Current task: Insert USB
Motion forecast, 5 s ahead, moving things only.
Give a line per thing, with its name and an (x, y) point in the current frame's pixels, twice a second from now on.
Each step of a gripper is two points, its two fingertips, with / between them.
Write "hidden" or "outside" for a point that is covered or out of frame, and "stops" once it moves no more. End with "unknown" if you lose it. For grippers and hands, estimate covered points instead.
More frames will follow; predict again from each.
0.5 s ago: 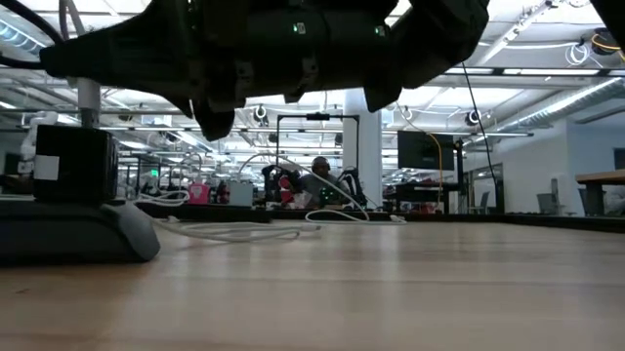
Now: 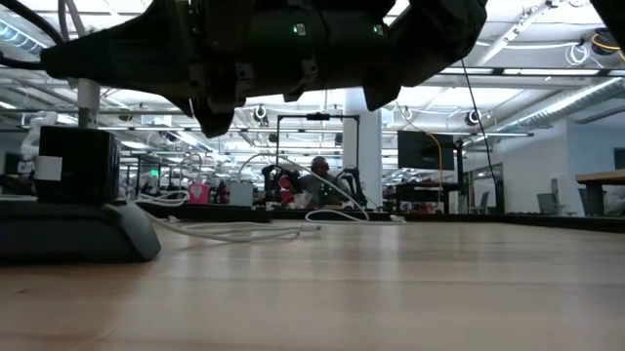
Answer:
white USB cable plug: (88, 94) (91, 95) (95, 97) (109, 100) (103, 93) (103, 98) (103, 100) (107, 103) (102, 109) (88, 115) (86, 115)
black charger block: (77, 164) (78, 164) (80, 165) (79, 165) (88, 167) (88, 167) (87, 167) (90, 167) (84, 168) (71, 168) (70, 167)
robot's right gripper: (53, 62)/(53, 62) (59, 68)/(59, 68) (68, 77)/(68, 77) (75, 71)/(75, 71) (71, 58)/(71, 58) (70, 61)/(70, 61) (72, 69)/(72, 69) (74, 72)/(74, 72) (73, 97)/(73, 97) (61, 132)/(61, 132) (57, 126)/(69, 136)

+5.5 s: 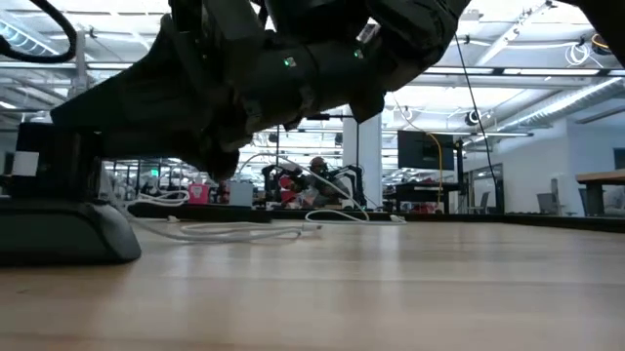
robot's left gripper: outside outside outside outside (215, 6)/(215, 6) (210, 52)/(210, 52) (160, 70)/(160, 70) (168, 92)/(168, 92) (169, 96)/(169, 96) stops
robot's right gripper: (57, 103)/(81, 135) (99, 26)/(117, 77) (287, 38)/(282, 51) (360, 96)/(360, 96) (417, 52)/(417, 52) (453, 69)/(453, 69) (475, 73)/(475, 73) (485, 89)/(485, 89) (477, 99)/(477, 99) (481, 93)/(481, 93) (478, 104)/(478, 104)

